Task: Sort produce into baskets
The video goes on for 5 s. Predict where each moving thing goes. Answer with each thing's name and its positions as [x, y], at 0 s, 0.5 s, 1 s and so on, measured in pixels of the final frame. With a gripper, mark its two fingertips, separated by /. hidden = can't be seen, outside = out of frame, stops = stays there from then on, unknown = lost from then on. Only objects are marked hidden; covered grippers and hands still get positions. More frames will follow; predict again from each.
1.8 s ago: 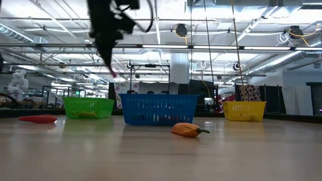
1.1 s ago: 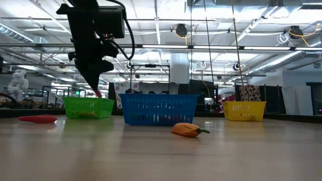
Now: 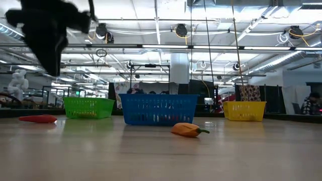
long red chili pepper: [39, 119] [39, 119] [39, 119] [45, 116] [64, 105] [90, 87] hidden hidden hidden hidden hidden
robot's left gripper: [59, 74]/[56, 75] [43, 106]/[37, 108] [41, 121]/[36, 124] [38, 124]/[37, 125] [74, 102]/[75, 102] [91, 88]/[92, 88] [89, 91]/[94, 92] [115, 67]/[121, 65] [161, 14]/[159, 2] [236, 53]/[239, 46] [222, 90]/[223, 92]

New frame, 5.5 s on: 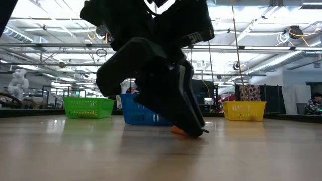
orange pepper with green stem: [188, 130] [185, 130] [185, 96] [139, 35] [101, 72] [87, 87] hidden hidden hidden hidden hidden
robot's left gripper: [203, 128]/[200, 136] [192, 136]/[187, 143] [204, 109]/[204, 109] [155, 37]/[155, 36] [111, 75]/[111, 75] [95, 88]/[96, 89] [99, 86]/[105, 86] [139, 89]/[145, 86] [150, 106]/[156, 106] [146, 114]/[152, 115] [145, 118]/[148, 118]

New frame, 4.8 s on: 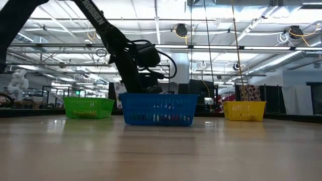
dark red chili pepper: hidden hidden hidden hidden hidden hidden hidden hidden hidden [126, 76] [93, 94]
robot's left gripper: [145, 117]/[151, 118] [146, 105]/[146, 105] [108, 79]/[108, 79] [97, 85]/[101, 87] [125, 83]/[132, 82] [154, 104]/[163, 102] [154, 110]/[163, 109] [154, 118]/[163, 118] [158, 116]/[160, 116] [131, 78]/[133, 78] [92, 92]/[93, 93]

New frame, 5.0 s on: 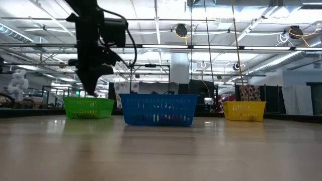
robot's left gripper: [92, 92]/[93, 93] [88, 93]/[91, 95] [95, 82]/[99, 84] [116, 47]/[117, 43] [111, 32]/[107, 23] [95, 59]/[90, 50] [94, 60]/[89, 51] [94, 73]/[93, 67] stops
robot's right gripper: outside outside [255, 10]/[255, 10] outside [258, 22]/[258, 22] [265, 47]/[265, 47] [263, 43]/[263, 43] [273, 37]/[273, 37] [265, 57]/[265, 57] stops

